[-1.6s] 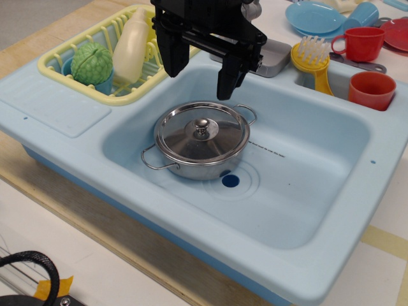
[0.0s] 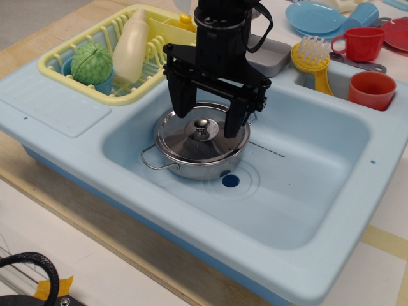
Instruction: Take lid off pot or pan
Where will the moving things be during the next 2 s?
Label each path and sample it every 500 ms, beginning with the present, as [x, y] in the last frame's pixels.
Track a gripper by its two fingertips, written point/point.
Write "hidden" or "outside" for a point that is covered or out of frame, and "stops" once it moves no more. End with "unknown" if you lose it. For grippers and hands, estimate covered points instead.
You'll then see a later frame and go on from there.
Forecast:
steel pot lid: [202, 132] [202, 132] [204, 130] [208, 125] [222, 122]
black robot gripper: [182, 116]/[229, 136] [179, 123]/[224, 143] [181, 127]/[220, 144] [193, 126]/[217, 137] [211, 125]/[228, 132]

